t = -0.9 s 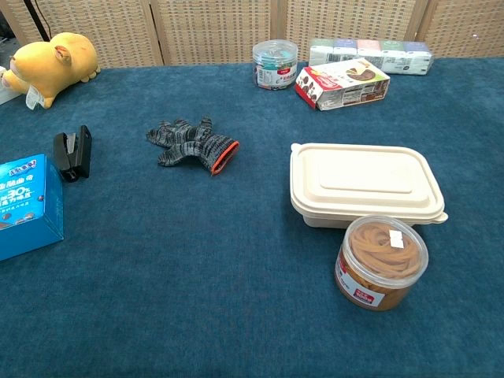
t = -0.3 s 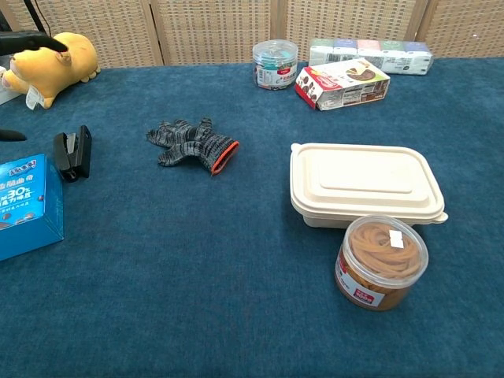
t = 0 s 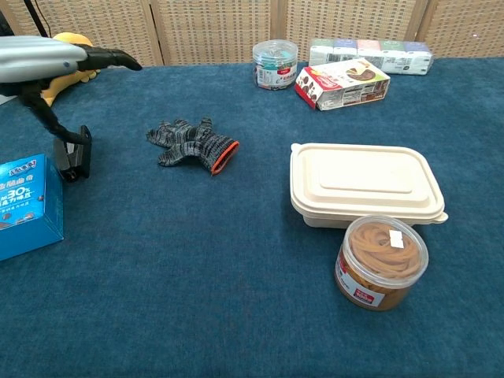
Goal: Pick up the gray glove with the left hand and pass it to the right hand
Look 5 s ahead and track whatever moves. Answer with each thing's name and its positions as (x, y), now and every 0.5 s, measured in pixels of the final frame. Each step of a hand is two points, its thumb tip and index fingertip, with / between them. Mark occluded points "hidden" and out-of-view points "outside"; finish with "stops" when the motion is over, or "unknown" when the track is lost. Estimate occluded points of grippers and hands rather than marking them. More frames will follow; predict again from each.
gray knit glove with orange cuff: (194, 146) (194, 146) (194, 144) (195, 142) (193, 135) (237, 103) (277, 80) (296, 71) (302, 69) (307, 67) (306, 71)
left robot hand: (89, 142)/(141, 68) (155, 164)/(211, 109) (186, 158)/(239, 115) (191, 153)/(225, 132) (191, 146)/(220, 124) (232, 114)/(269, 92) (270, 92)/(312, 67) (293, 84)/(336, 56) (301, 82)/(345, 53) (306, 78)/(351, 49) (306, 83)/(351, 53)
right robot hand: outside outside outside outside outside (489, 175)/(439, 63) (440, 184)/(382, 73) (393, 189)/(335, 85) (380, 186)/(326, 85) (378, 185)/(324, 82) (376, 183)/(324, 82)

